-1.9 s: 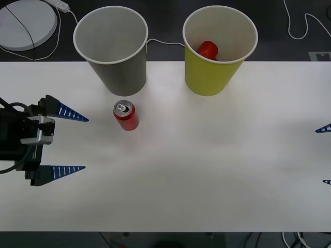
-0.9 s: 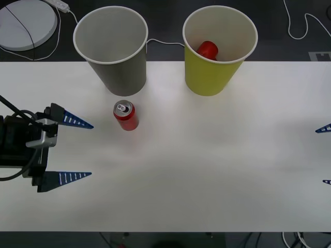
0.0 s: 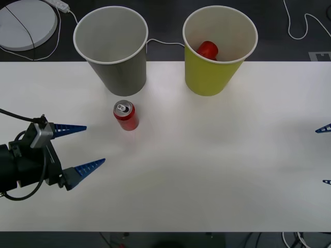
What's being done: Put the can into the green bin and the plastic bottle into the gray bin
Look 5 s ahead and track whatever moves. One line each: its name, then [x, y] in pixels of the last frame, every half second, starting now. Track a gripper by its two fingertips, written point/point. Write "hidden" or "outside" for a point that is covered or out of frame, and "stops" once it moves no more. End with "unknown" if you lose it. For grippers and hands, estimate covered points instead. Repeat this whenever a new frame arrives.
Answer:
robot's left gripper: [103, 161]/[87, 130] [112, 151]/[88, 129] [114, 149]/[87, 131] [121, 151]/[94, 133] [132, 143]/[105, 126] [139, 133]/[113, 118] [145, 125]/[119, 111] [149, 120]/[123, 107] [145, 117]/[128, 108] [139, 114]/[133, 111] [136, 114]/[130, 110]

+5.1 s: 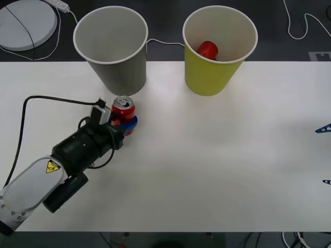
red soda can: [123, 116] [108, 124] [89, 126] [75, 111] [84, 74] [114, 55] [154, 36] [184, 26] [212, 12] [233, 6] [241, 6]
robot's left gripper: [134, 116]/[128, 112] [120, 126]/[116, 121] [101, 133]/[98, 125] [85, 120]/[84, 112] [87, 92]/[85, 83] [114, 72]/[112, 63] [157, 53]/[154, 44] [186, 39]/[182, 31] [213, 22]/[207, 15] [239, 12]/[231, 5] [246, 13]/[239, 6]

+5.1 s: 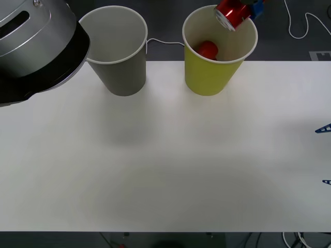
red soda can: [242, 6] [235, 4] [228, 12] [221, 60] stops
robot's left gripper: [248, 11]/[241, 5] [247, 7]/[240, 1] [239, 5]/outside [251, 16]/outside [234, 15]/outside [194, 23]/outside [139, 51]/[129, 23] [102, 96]/[102, 59] [83, 131]/[90, 91] [73, 150]/[79, 108] [79, 159]/[85, 118]

